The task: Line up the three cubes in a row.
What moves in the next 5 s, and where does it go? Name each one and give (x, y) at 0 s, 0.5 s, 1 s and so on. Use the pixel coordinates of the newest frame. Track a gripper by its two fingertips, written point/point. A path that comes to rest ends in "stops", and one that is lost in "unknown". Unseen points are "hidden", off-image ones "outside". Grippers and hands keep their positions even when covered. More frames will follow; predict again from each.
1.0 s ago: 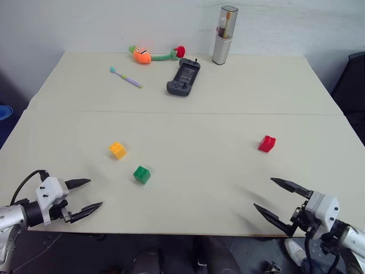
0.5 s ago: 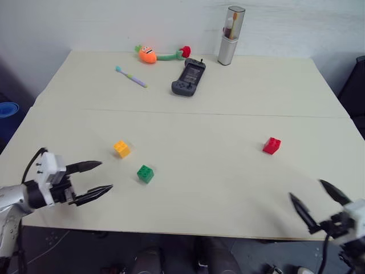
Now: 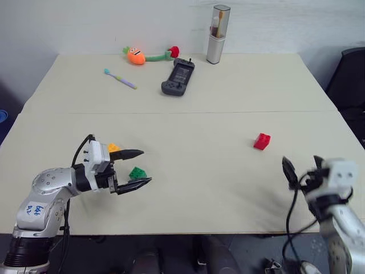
red cube: (262, 142) (262, 140) (261, 138) (228, 172) (223, 179) (224, 179) (222, 179) (223, 179) (226, 179) stops
green cube: (138, 176) (138, 176) (137, 176) (139, 175) (141, 175) (142, 174) (141, 175) (144, 177) (175, 175) (195, 177) (192, 178)
yellow cube: (113, 151) (113, 151) (113, 151) (114, 151) (117, 150) (118, 150) (117, 150) (117, 150) (121, 148) stops
left gripper: (144, 152)/(152, 178) (147, 154)/(157, 179) (144, 154)/(155, 179) (143, 155)/(154, 180) (130, 157)/(142, 181) (79, 179)/(98, 195) (120, 166)/(141, 179) (143, 170)/(154, 176) (180, 169)/(182, 183) (200, 170)/(202, 184) (192, 156)/(192, 182)
right gripper: (314, 155)/(283, 156) (272, 130)/(249, 128) (268, 132)/(252, 134) (221, 166)/(219, 177) (215, 158)/(217, 186) (240, 154)/(235, 187) (237, 164)/(236, 200) (233, 167)/(232, 203) (248, 170)/(241, 204) (257, 175)/(249, 211) (258, 170)/(249, 205)

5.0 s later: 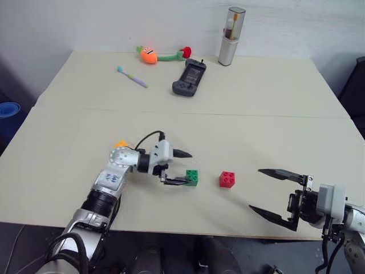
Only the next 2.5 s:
yellow cube: (123, 148) (117, 150) (122, 149) (119, 149) (121, 152) (153, 173)
left gripper: (192, 156)/(192, 182) (129, 164)/(140, 186) (68, 176)/(90, 186) (116, 135)/(132, 149) (121, 144)/(128, 154) (158, 166)/(156, 179)
right gripper: (258, 170)/(249, 205) (246, 162)/(238, 195) (236, 152)/(229, 186) (232, 150)/(220, 183) (243, 159)/(230, 192) (242, 163)/(232, 195)

